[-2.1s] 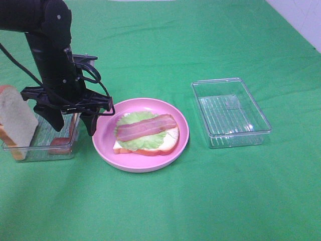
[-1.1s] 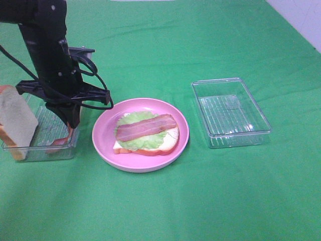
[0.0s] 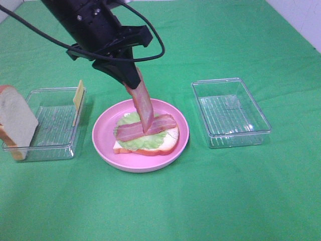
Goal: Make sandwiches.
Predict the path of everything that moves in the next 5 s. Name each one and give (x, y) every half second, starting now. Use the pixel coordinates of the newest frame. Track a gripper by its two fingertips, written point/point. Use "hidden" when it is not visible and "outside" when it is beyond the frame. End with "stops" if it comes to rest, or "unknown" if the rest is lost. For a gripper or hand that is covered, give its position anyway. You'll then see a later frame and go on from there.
bacon strip: (142, 100) (169, 103) (164, 117) (154, 125) (149, 127) (146, 127) stops
black robot gripper: (132, 88)/(137, 87) (161, 94)/(166, 92) (149, 109)/(154, 109) (137, 113)/(141, 113) (124, 95)/(144, 98) (111, 74)/(152, 80) (60, 70)/(109, 73) (43, 80)/(91, 81) (52, 97)/(97, 99) (59, 104)/(94, 105) (68, 103)/(86, 104)

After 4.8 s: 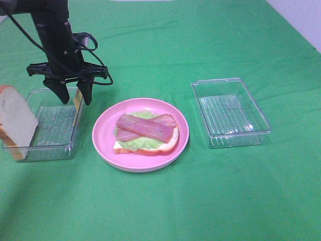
yellow cheese slice: (78, 101) (77, 100) (77, 84) (106, 61) (159, 89) (166, 110) (159, 116) (151, 121) (146, 125) stops
black robot gripper: (66, 104)/(88, 105) (72, 101)/(83, 101) (76, 83)/(81, 83) (104, 60)/(108, 60) (154, 88)/(159, 87) (162, 109)/(166, 107) (150, 114)/(158, 113) (133, 116)/(145, 117) (112, 106)/(142, 111) (55, 73)/(103, 82) (9, 50)/(47, 60)

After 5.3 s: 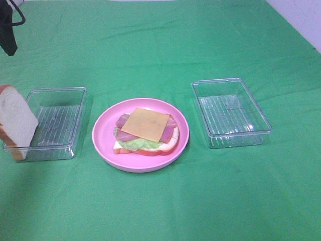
white bread slice: (15, 122) (15, 122) (15, 122) (15, 122) (15, 122) (14, 103) (26, 68) (89, 73) (145, 97) (156, 106) (154, 112)
black robot gripper: (0, 48)/(11, 56) (0, 76)/(20, 82) (0, 105)/(28, 108) (2, 122)/(25, 123) (3, 124)/(16, 123) (2, 105)/(13, 104) (15, 71)/(24, 68) (80, 79)/(91, 72) (137, 105)/(147, 98) (146, 111)/(159, 104) (137, 113)/(160, 106)

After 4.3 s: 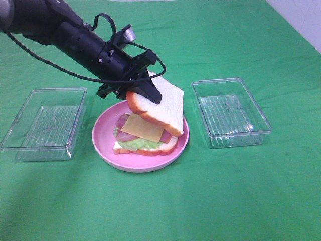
white bread slice: (157, 103) (155, 109) (153, 115) (148, 119) (147, 121) stops
black robot gripper: (149, 110)/(159, 103) (141, 112)/(160, 105) (133, 114)/(161, 107) (120, 110)/(152, 103) (83, 86)/(124, 86) (24, 58)/(65, 63) (0, 54)/(14, 60) outside outside outside outside

